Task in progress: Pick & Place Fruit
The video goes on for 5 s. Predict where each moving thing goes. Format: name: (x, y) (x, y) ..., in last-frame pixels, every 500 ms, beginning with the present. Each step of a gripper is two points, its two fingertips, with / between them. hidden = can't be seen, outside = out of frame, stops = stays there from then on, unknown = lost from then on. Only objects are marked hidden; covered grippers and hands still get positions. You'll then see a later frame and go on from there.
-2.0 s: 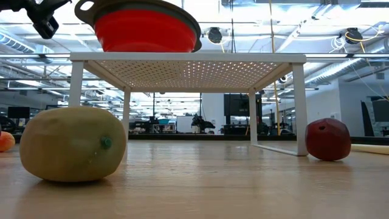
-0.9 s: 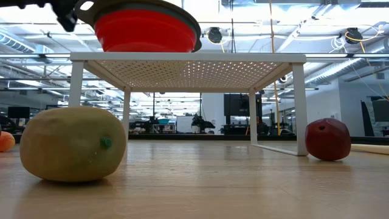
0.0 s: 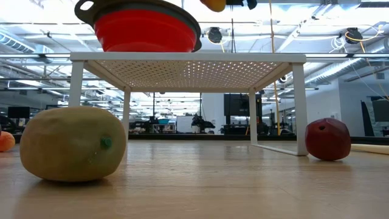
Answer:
right gripper: (202, 2)/(210, 0) outside outside outside outside outside outside outside outside (189, 1)/(190, 0) outside

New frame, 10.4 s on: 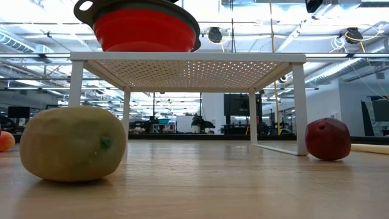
right gripper: outside outside outside outside outside outside outside outside (316, 15)/(317, 12) (313, 25)/(313, 23) (317, 22)/(318, 19)

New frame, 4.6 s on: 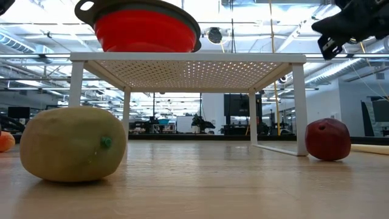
left gripper: outside outside outside outside (22, 23)/(21, 22) (21, 27)/(20, 25) (19, 31)/(18, 29) outside outside outside outside
right gripper: (312, 27)/(312, 25) (318, 21)/(319, 18) (322, 16)/(323, 14) (322, 15)/(323, 12) stops

